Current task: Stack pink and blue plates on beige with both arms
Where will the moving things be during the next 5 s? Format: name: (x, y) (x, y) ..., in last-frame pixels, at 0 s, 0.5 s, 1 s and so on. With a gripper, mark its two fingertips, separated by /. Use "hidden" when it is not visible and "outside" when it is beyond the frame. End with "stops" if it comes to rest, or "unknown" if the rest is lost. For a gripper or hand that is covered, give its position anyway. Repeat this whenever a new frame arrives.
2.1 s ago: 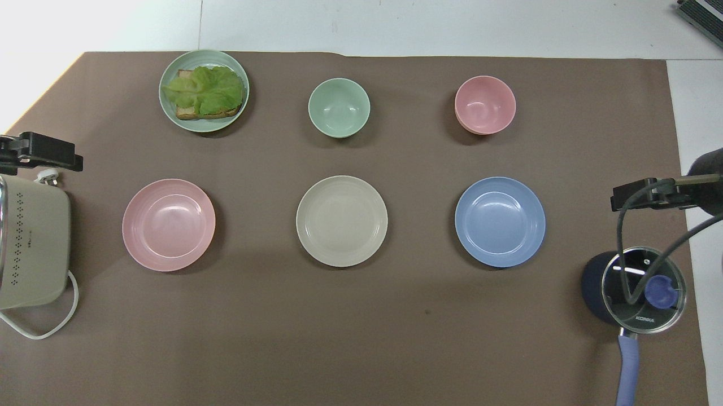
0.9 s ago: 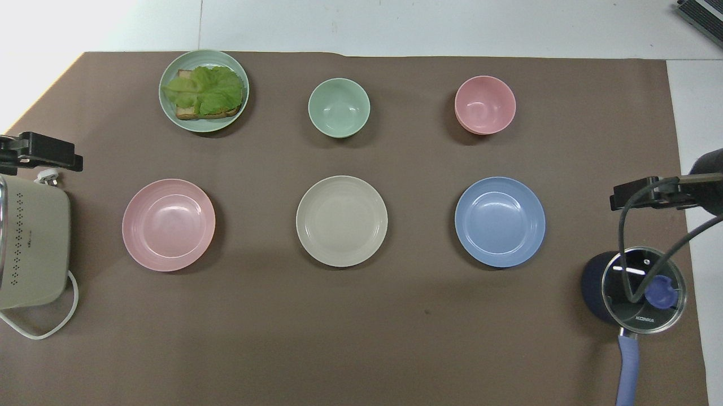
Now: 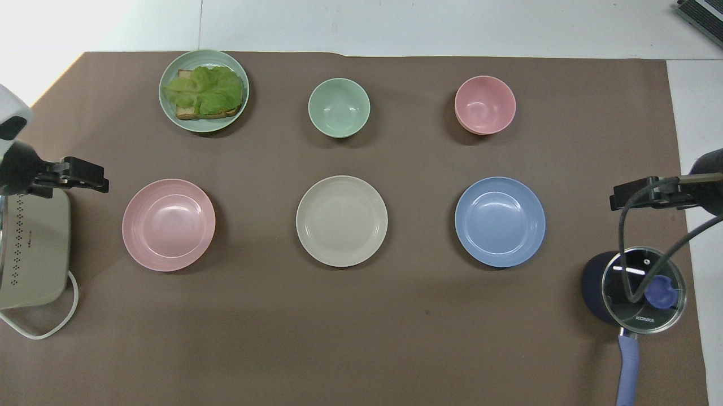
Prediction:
pink plate: (169, 224) (169, 224) (169, 224) (170, 224) (173, 226) (204, 224) (300, 212) (341, 216) stops
robot's left gripper: (100, 184)/(48, 189) (158, 208)/(117, 213) (151, 222)/(113, 229) (140, 227)/(118, 232) (128, 234)/(127, 234) (141, 227)/(140, 227) (258, 224)/(256, 224) (296, 224)/(294, 225) (286, 207)/(255, 218) (143, 168)/(94, 173) (97, 164)/(38, 164)
robot's right gripper: (678, 202)/(615, 203) (678, 202)/(615, 203) (678, 202)/(615, 203) (678, 202)/(615, 203) (678, 202)/(615, 203) (678, 202)/(615, 203) (677, 202)/(615, 203) (677, 202)/(615, 203) (676, 190)/(614, 189) (640, 183)/(585, 181) (593, 188)/(547, 187)

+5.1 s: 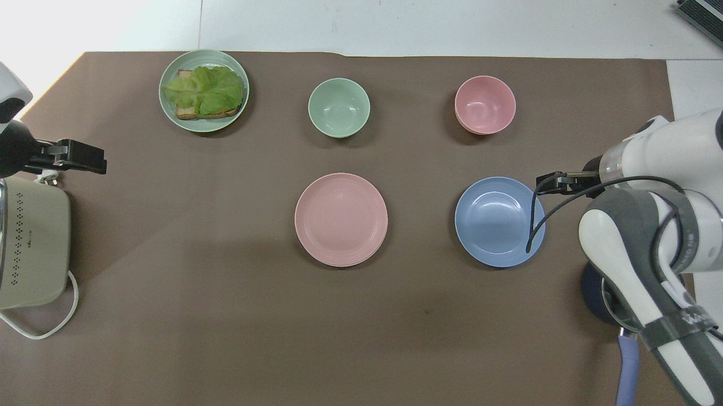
blue plate: (500, 222) (500, 222) (500, 222) (500, 222) (487, 217) (442, 204) (390, 212) (359, 213) (347, 216) (341, 220) (341, 220)
robot's right gripper: (587, 190)/(542, 189) (563, 211)/(523, 213) (554, 217)/(524, 221) (543, 219)/(540, 219) (537, 210)/(535, 210) (489, 193)/(487, 194) (443, 208)/(441, 208) (408, 210)/(406, 211) (398, 214)/(394, 214) (402, 212)/(381, 212) (487, 171)/(444, 164)

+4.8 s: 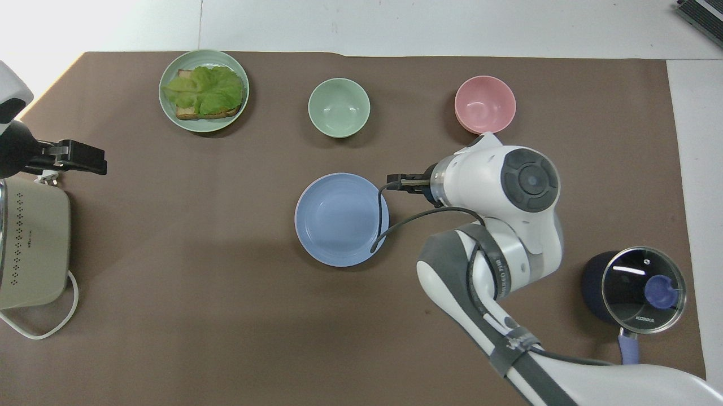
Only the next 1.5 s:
robot's right gripper: (444, 184)/(403, 180) (579, 166)/(530, 156) (668, 179)/(606, 171) (673, 188)/(608, 184)

